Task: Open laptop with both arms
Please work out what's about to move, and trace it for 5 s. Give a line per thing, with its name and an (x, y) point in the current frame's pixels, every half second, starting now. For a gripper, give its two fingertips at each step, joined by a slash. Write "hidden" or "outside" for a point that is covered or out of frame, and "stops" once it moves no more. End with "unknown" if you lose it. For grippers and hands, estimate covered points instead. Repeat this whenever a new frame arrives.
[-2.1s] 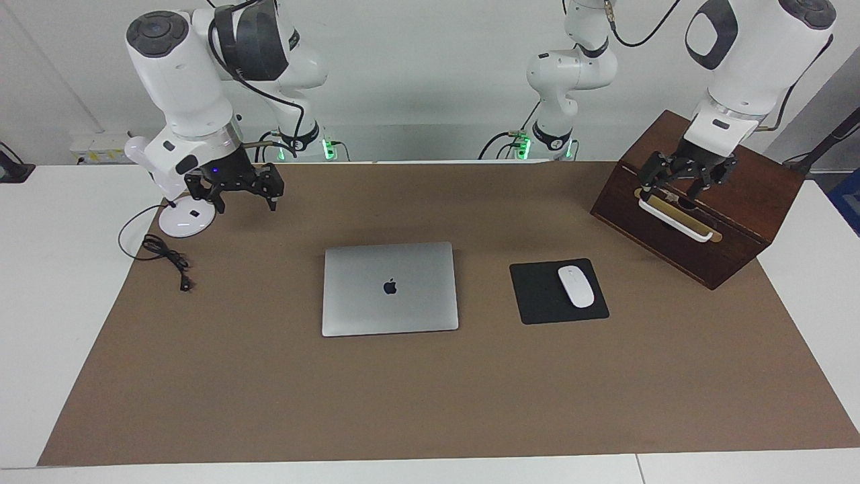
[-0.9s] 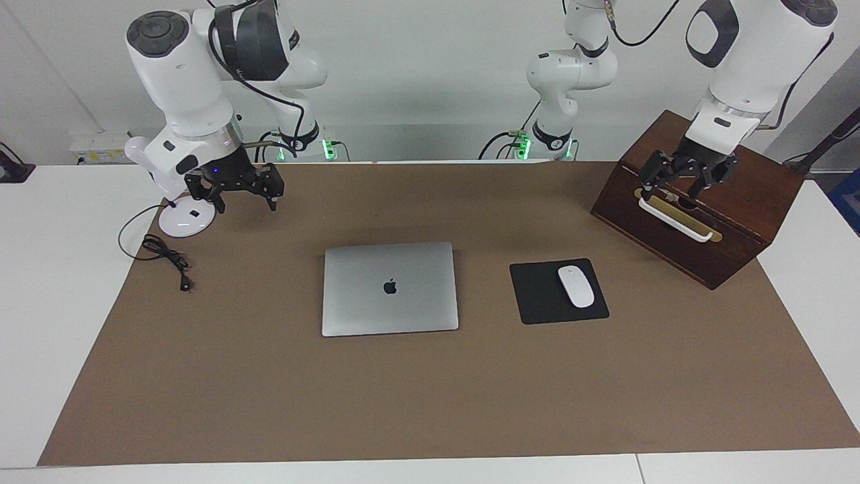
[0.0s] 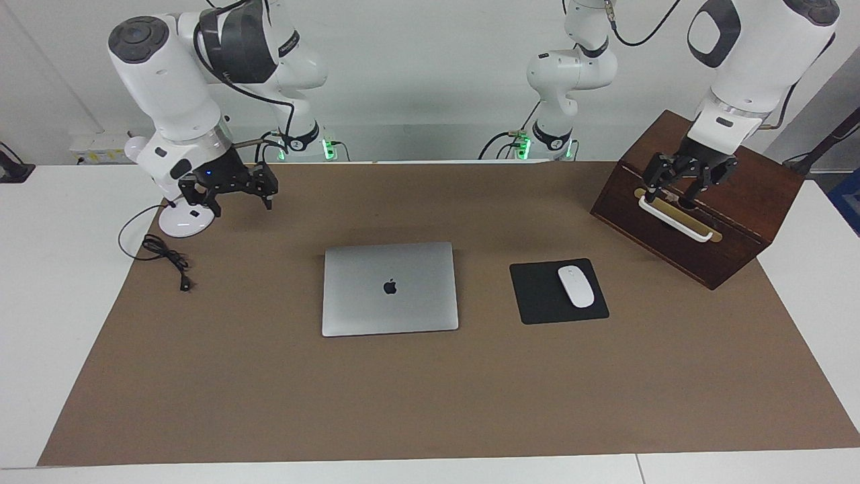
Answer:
robot's left gripper: (651, 197)/(689, 196) (671, 203)/(672, 203) (672, 212)/(672, 212) (638, 234)/(639, 234) (594, 244)/(594, 244) (559, 251)/(559, 251) (514, 241)/(514, 241) (473, 231)/(473, 231) (459, 238)/(459, 238) (453, 246)/(453, 247) (450, 256)/(451, 256)
robot's right gripper: (220, 213)/(267, 206) (235, 223)/(281, 213) (278, 235)/(319, 220) (303, 244)/(336, 227) (327, 247)/(352, 228) (336, 241)/(366, 228) (342, 252)/(366, 238) (352, 250)/(373, 235) stops

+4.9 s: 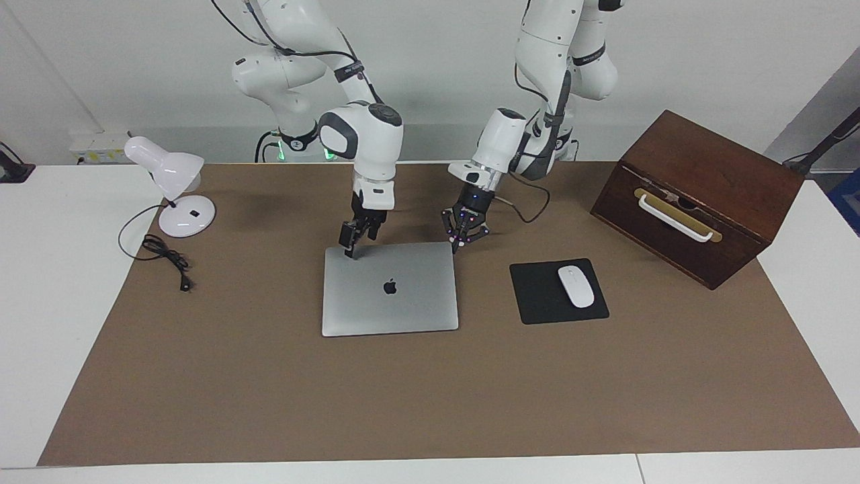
robot's right gripper: (350, 256)/(371, 240) (350, 256)/(371, 240) (350, 259)/(372, 243) (350, 264)/(372, 248) (351, 265)/(373, 249) (351, 265)/(373, 249) (352, 265)/(374, 249) (353, 268)/(375, 251) (348, 277)/(372, 260) (338, 285)/(365, 267) (319, 291)/(353, 273)

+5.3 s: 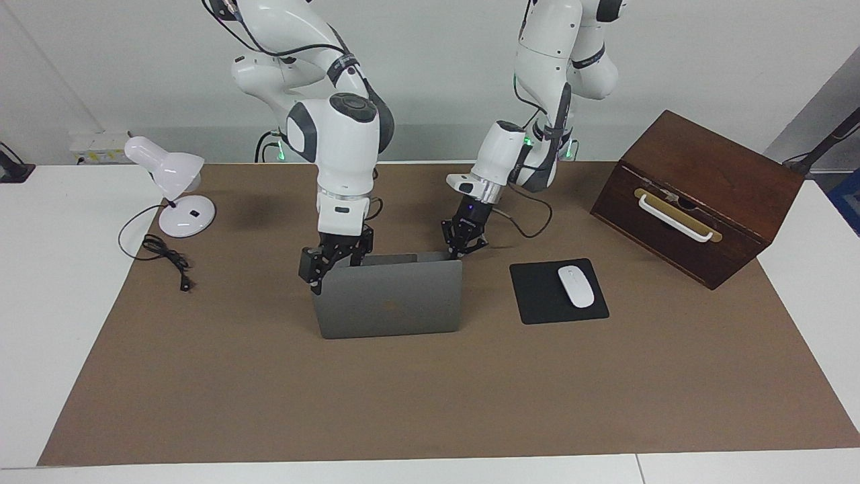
robot's left gripper: (451, 264)/(452, 265) (451, 264)/(451, 265) (451, 264)/(451, 265) (451, 264)/(451, 265) (451, 264)/(452, 265) (450, 262)/(451, 262) (454, 250)/(454, 250) (460, 239)/(460, 239) (484, 223)/(485, 223) (523, 189)/(523, 189) (580, 163)/(584, 165)
robot's right gripper: (312, 295)/(348, 277) (292, 317)/(332, 297) (295, 335)/(337, 315) (297, 332)/(339, 311) (280, 263)/(325, 244) (270, 205)/(318, 195) (262, 176)/(308, 167) (251, 187)/(296, 179) (239, 192)/(286, 185) (229, 193)/(276, 187) (230, 194)/(276, 189)

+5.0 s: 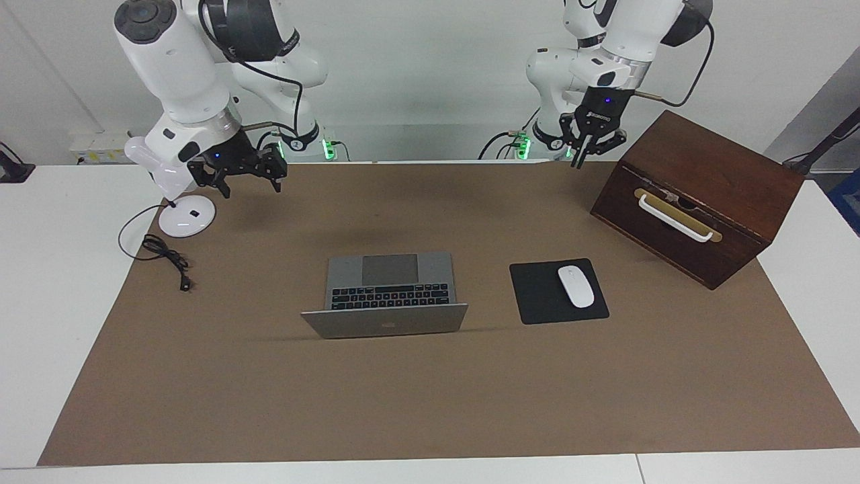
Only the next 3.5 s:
robot's left gripper: (575, 165)/(579, 166) (602, 152)/(637, 160) (652, 139)/(696, 142) (669, 155)/(714, 158) (662, 181)/(705, 183) (664, 175)/(707, 176) (654, 173)/(697, 174) (653, 179)/(695, 179)

